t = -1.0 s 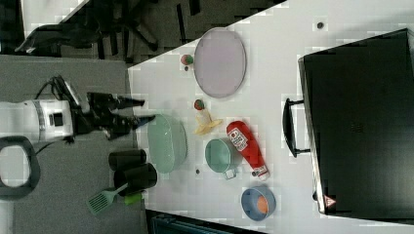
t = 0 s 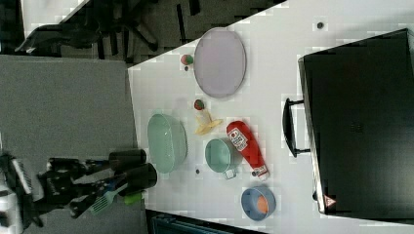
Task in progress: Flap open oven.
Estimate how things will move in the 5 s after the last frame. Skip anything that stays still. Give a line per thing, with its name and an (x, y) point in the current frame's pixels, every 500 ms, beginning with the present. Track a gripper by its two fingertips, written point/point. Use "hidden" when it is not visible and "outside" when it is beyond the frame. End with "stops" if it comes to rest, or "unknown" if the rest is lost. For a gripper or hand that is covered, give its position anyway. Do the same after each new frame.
oven door with black handle: (309, 126) (309, 126) (309, 126) (309, 126) (309, 126) (309, 126) (309, 126) (306, 126) (303, 126) (299, 125) (295, 125)
black robot gripper: (112, 163)/(125, 176) (145, 161)/(154, 170) (179, 158)/(184, 164) (223, 149)/(228, 154) (253, 143)/(257, 147) (276, 138)/(278, 142) (298, 133)/(298, 137) (304, 131)/(303, 134) (300, 131)/(297, 132) (293, 131)/(290, 132) (284, 131)/(283, 132)

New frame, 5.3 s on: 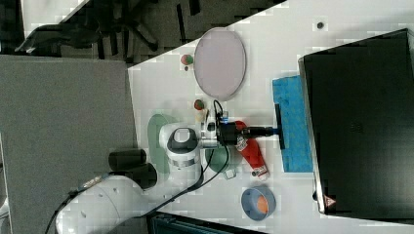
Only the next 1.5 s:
black robot gripper: (279, 131)/(278, 133) (261, 125)/(261, 128) (242, 118)/(244, 123) (232, 115)/(234, 120)

